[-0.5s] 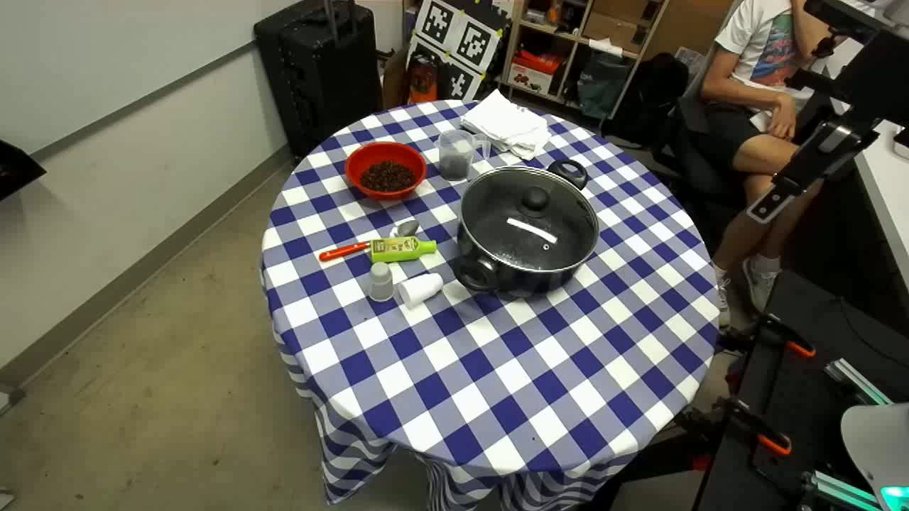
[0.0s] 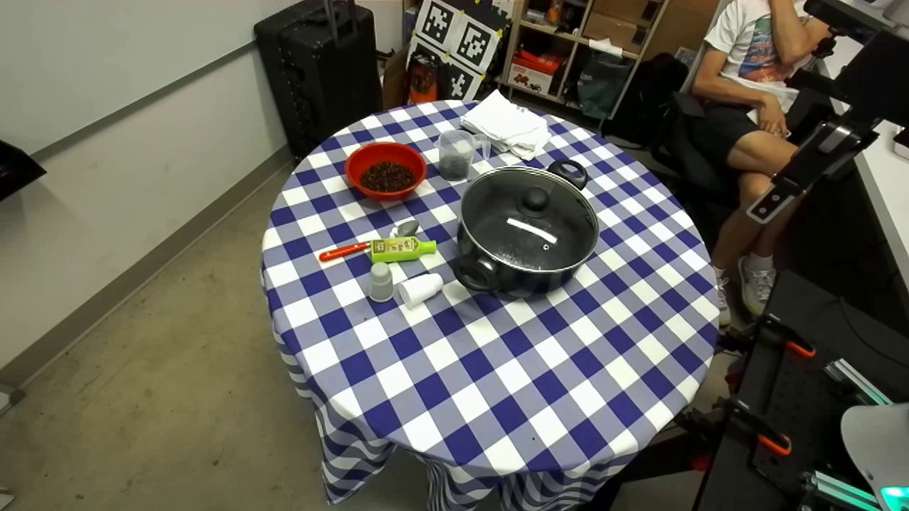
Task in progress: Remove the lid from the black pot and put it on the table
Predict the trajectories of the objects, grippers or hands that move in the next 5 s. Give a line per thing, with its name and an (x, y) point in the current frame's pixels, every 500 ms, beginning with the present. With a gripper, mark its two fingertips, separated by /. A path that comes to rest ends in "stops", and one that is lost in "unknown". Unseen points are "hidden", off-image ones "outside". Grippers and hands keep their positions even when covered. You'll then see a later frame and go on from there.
gripper: (784, 191)/(755, 215) (782, 192)/(753, 215) (703, 175)/(671, 193) (617, 169)/(582, 191) (567, 164)/(537, 191) (552, 167)/(527, 195) (551, 180)/(528, 210) (549, 186)/(526, 214) (546, 188)/(522, 215) (546, 192)/(523, 216) (541, 196)/(528, 210)

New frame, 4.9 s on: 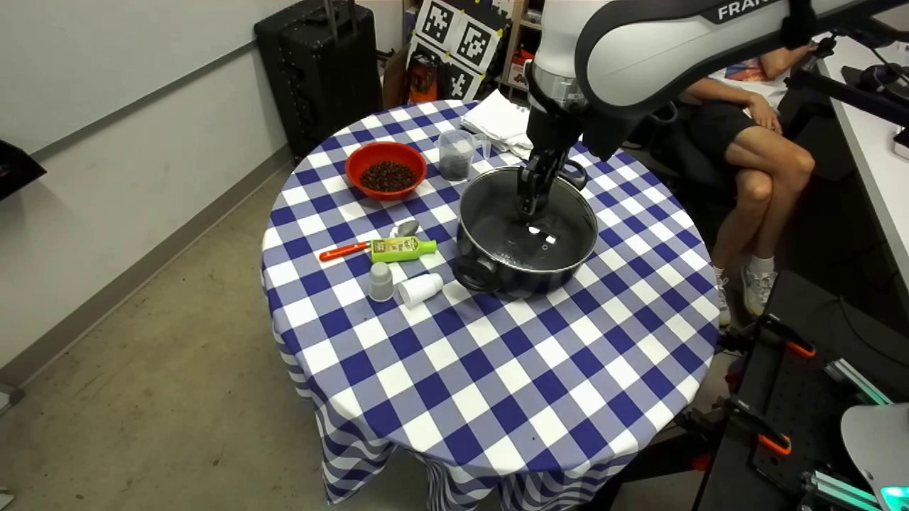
glass pot lid with black knob: (528, 217) (562, 208) (596, 199) (633, 194) (674, 229) (669, 241) (663, 254) (658, 262) (654, 263) stops
gripper: (541, 196)/(528, 210) (542, 197)/(529, 211) (562, 171)/(552, 187) (648, 164)/(639, 178) (698, 215)/(685, 224) (690, 230)/(673, 232) (680, 243)/(659, 243) (673, 249)/(653, 250) (672, 254)/(653, 258) (664, 247)/(647, 252) (661, 247)/(644, 252)

